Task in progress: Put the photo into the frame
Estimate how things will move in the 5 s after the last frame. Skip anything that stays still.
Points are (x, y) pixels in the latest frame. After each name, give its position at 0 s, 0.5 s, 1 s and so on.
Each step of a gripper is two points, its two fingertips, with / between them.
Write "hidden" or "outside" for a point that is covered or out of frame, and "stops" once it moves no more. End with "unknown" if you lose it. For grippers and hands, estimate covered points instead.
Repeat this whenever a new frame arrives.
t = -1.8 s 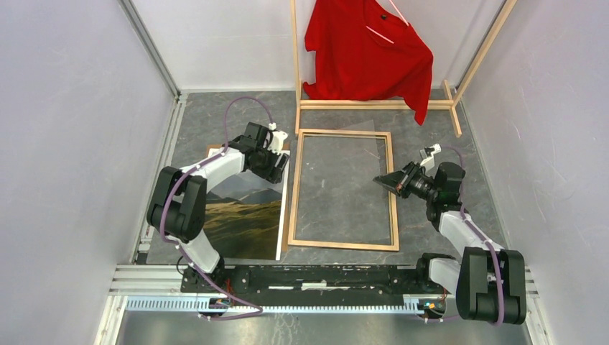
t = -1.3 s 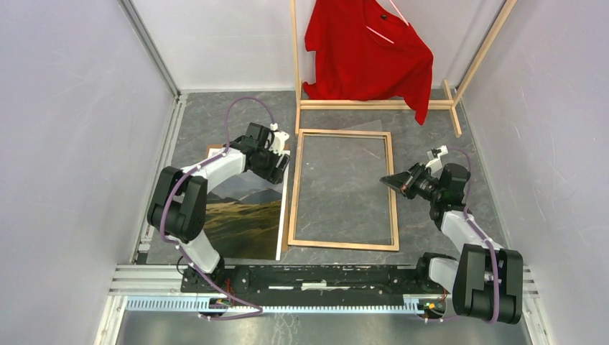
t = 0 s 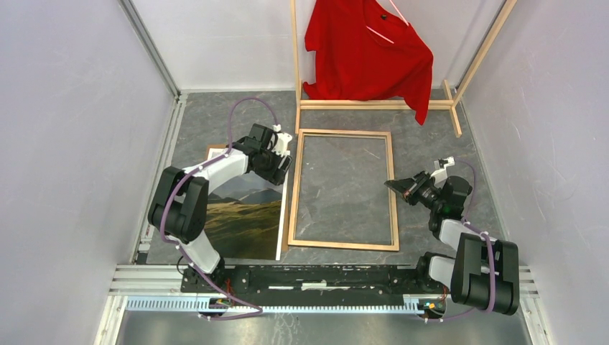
robot's right gripper: (386, 182)/(386, 182) (387, 171)/(387, 171) (383, 174)/(383, 174) (381, 177)/(381, 177) (380, 174)/(380, 174) (379, 173)/(379, 173) (378, 184)/(378, 185) (372, 194)/(377, 199) (366, 198)/(371, 203) (361, 198)/(367, 203) (363, 186)/(364, 187)

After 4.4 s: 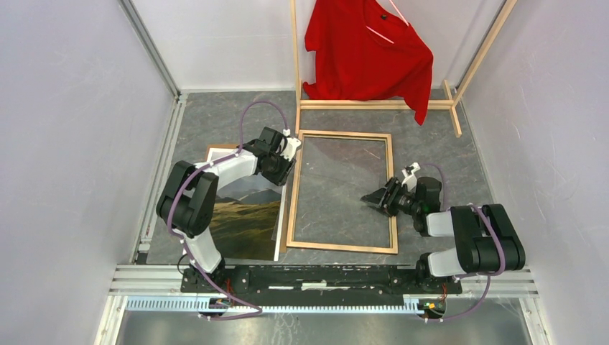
robot's right gripper: (362, 198)/(367, 203) (362, 189)/(365, 191) (366, 181)/(366, 181) (375, 187)/(375, 187) (374, 184)/(374, 184) (372, 183)/(372, 183) (371, 181)/(371, 181) (371, 180)/(371, 180) (371, 178)/(371, 178) (370, 178)/(370, 178) (368, 173)/(368, 173)

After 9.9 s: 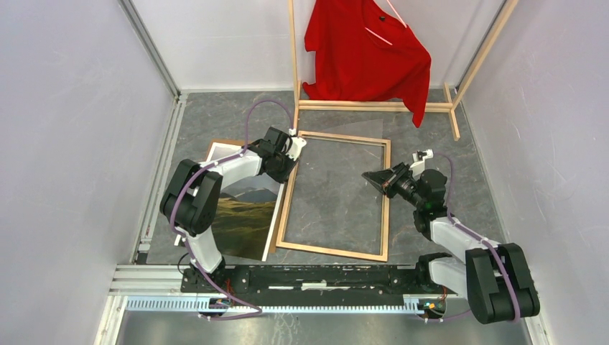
robot's right gripper: (363, 174)/(363, 174) (363, 174)/(363, 174) (360, 170)/(360, 170) (357, 171)/(357, 171) (363, 173)/(363, 173) (366, 179)/(366, 179) (356, 178)/(367, 185) (351, 181)/(371, 187) (357, 183)/(379, 187) (363, 177)/(387, 180) (374, 181)/(398, 185)

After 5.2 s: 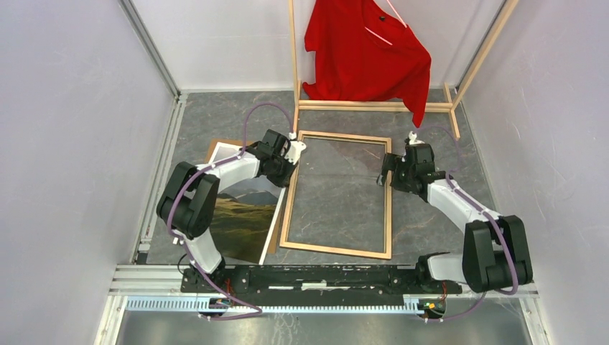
landscape photo: (236, 201) (236, 201) (236, 201) (236, 201) (236, 201) (236, 201) (236, 201) (236, 199) (254, 183) (310, 137) (377, 128)
robot's left gripper: (287, 184)/(289, 185) (294, 172)/(297, 175) (206, 150)/(224, 154) (189, 179)/(205, 183) (193, 184)/(206, 188) (194, 184)/(206, 187) (195, 184)/(206, 187) (195, 184)/(206, 187) (191, 182)/(211, 188) (186, 159)/(210, 167) (190, 162)/(213, 169)
robot's right gripper: (378, 181)/(402, 186) (365, 167)/(389, 171) (273, 168)/(297, 164) (271, 182)/(295, 181) (269, 178)/(292, 179) (268, 171)/(289, 176) (267, 170)/(287, 174) (264, 168)/(280, 172) (273, 171)/(273, 171) (333, 114)/(333, 114) (448, 68)/(448, 68)

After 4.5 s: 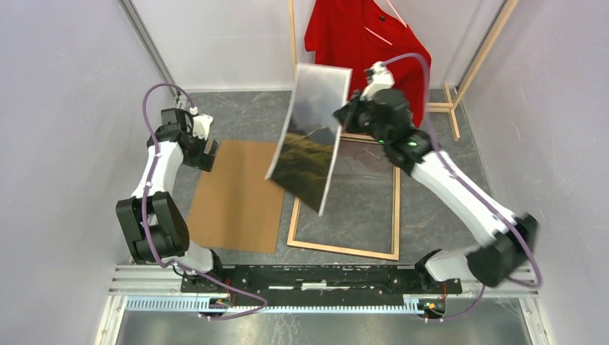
landscape photo: (310, 136) (377, 128) (403, 171) (424, 157) (461, 154) (420, 186) (394, 206) (377, 206) (364, 202) (347, 198) (347, 197)
robot's left gripper: (186, 160)/(210, 167) (190, 162)/(213, 169) (191, 168)/(214, 175) (191, 170)/(213, 177) (191, 170)/(213, 177) (192, 172)/(214, 179) (192, 175)/(215, 182) stops
robot's right gripper: (335, 113)/(335, 113) (447, 68)/(447, 68) (411, 135)/(411, 135) (455, 119)/(455, 119) (450, 128)/(450, 128) (389, 184)/(389, 184) (354, 185)/(354, 185) (341, 171)/(341, 171) (337, 164)/(337, 164) (332, 154)/(332, 154) (338, 153)/(338, 153)

